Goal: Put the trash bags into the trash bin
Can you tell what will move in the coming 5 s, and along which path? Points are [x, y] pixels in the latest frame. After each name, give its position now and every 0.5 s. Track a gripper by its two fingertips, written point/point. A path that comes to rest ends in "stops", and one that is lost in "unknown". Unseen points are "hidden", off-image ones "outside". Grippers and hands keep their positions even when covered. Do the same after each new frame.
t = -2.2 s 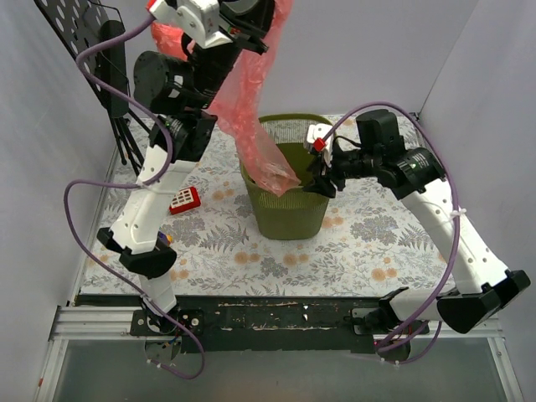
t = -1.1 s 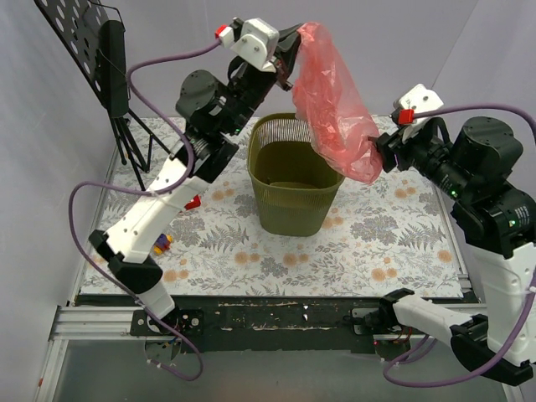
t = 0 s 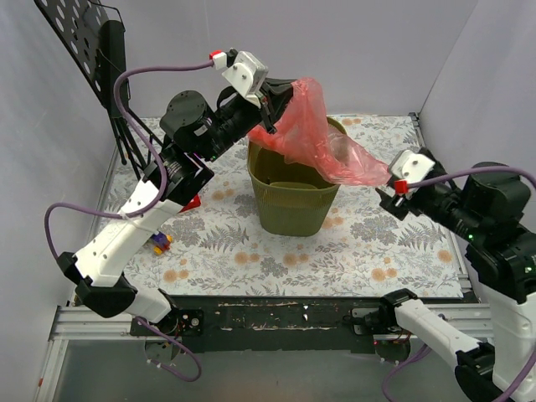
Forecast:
red plastic trash bag: [315, 137] [325, 139] [338, 141] [348, 143] [314, 146] [299, 138] [298, 133] [290, 129] [294, 132] [297, 136] [299, 137]
robot's left gripper: [299, 80]/[301, 82] [297, 78]/[299, 80] [300, 77]/[302, 79] [296, 84]/[298, 86] [245, 103]/[247, 104] [241, 114]/[243, 116] [225, 92]/[227, 92] [239, 137]/[240, 137] [236, 133]/[237, 133] [238, 124]/[239, 124] [218, 130]/[226, 125]
robot's right gripper: [375, 186]/[395, 159] [376, 181]/[391, 159] [385, 151]/[385, 151] [412, 118]/[412, 118] [363, 105]/[363, 105] [347, 102]/[347, 102] [356, 93]/[356, 93] [351, 117]/[351, 117] [373, 121]/[373, 121] [368, 126]/[368, 126] [363, 124]/[375, 123]

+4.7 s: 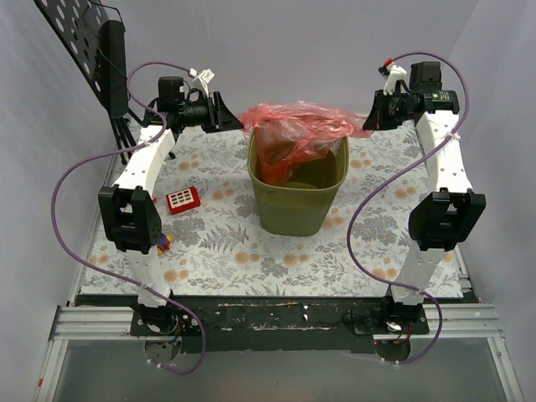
red plastic trash bag: [298, 137] [300, 137] [300, 137] [300, 137] [301, 137] [296, 139] [296, 142] [299, 153] [299, 157] stops
black perforated music stand: [99, 77] [86, 77] stops
robot's left gripper: [237, 127]/[243, 125] [204, 119]/[216, 116] [230, 120]/[243, 133] [255, 111]/[265, 134] [260, 109]/[265, 122] [267, 98]/[268, 100] [267, 89]/[268, 91] [262, 97]/[264, 98] [241, 97]/[246, 100] [217, 93]/[235, 100] [223, 86]/[235, 92]
robot's right gripper: [364, 127]/[364, 127] [378, 117]/[393, 113] [330, 142]/[338, 125] [309, 141]/[314, 122] [294, 135]/[294, 135] [300, 150]/[300, 150] [290, 178]/[290, 178] [273, 219]/[273, 219] [264, 225]/[265, 212] [313, 134]/[327, 113] [334, 134]/[348, 124]

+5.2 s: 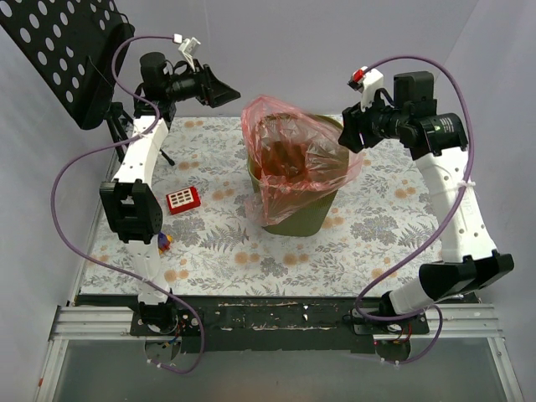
robot's left gripper: [231, 88]/[241, 94] [248, 98]/[255, 104] [250, 99]/[251, 99] [242, 92]/[243, 92] [242, 115]/[243, 115] [238, 138]/[240, 138] [208, 131]/[220, 148] [223, 118]/[232, 142] [239, 121]/[245, 141] [241, 120]/[245, 134] [242, 126]/[243, 128]
robot's right gripper: [339, 141]/[353, 130] [341, 148]/[354, 139] [356, 140]/[356, 140] [347, 120]/[347, 120] [344, 134]/[344, 134] [344, 156]/[354, 153] [366, 151]/[379, 135] [309, 181]/[311, 162] [309, 184]/[311, 167] [309, 190]/[310, 184] [307, 181]/[307, 181]

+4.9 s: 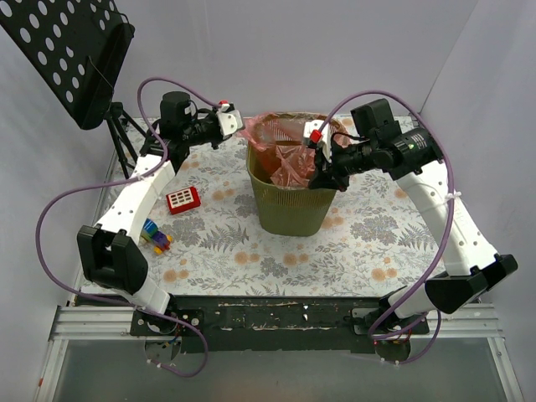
red plastic trash bag: [295, 150] [290, 160] [287, 168] [290, 169] [290, 170] [291, 170] stops
olive green mesh trash bin: [296, 173] [289, 177] [287, 181] [289, 182] [289, 182] [289, 182] [289, 182] [288, 182] [286, 183] [286, 185] [292, 184]
robot's left gripper: [243, 125]/[244, 128] [240, 138]/[241, 140] [234, 168]/[237, 173] [226, 172]/[231, 179] [225, 181]/[234, 199] [243, 138]/[248, 164] [253, 162]/[252, 181] [257, 174]/[256, 189] [260, 178]/[257, 198] [264, 183]/[264, 185] [254, 185]/[253, 188]
robot's right gripper: [308, 185]/[308, 185] [298, 197]/[298, 197] [304, 229]/[304, 229] [313, 239]/[313, 239] [307, 235]/[307, 235] [305, 231]/[305, 231] [305, 228]/[305, 228] [305, 227]/[305, 227] [305, 227]/[305, 227] [303, 226]/[303, 226] [301, 222]/[301, 222]

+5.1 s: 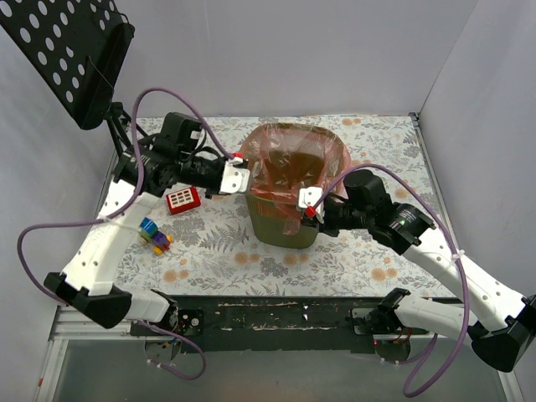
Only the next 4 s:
robot's left gripper: [252, 187]/[252, 190] [247, 211]/[247, 228] [229, 192]/[237, 222] [223, 173]/[243, 196] [215, 137]/[238, 150] [209, 144]/[233, 149] [233, 185]/[246, 187] [237, 189]/[249, 191] [236, 189]/[248, 191]
robot's right gripper: [301, 222]/[301, 222] [304, 231]/[304, 231] [327, 195]/[327, 195] [328, 244]/[328, 244] [340, 219]/[344, 206] [285, 158]/[289, 147] [280, 171]/[281, 170] [287, 206]/[287, 205] [290, 221]/[294, 198]

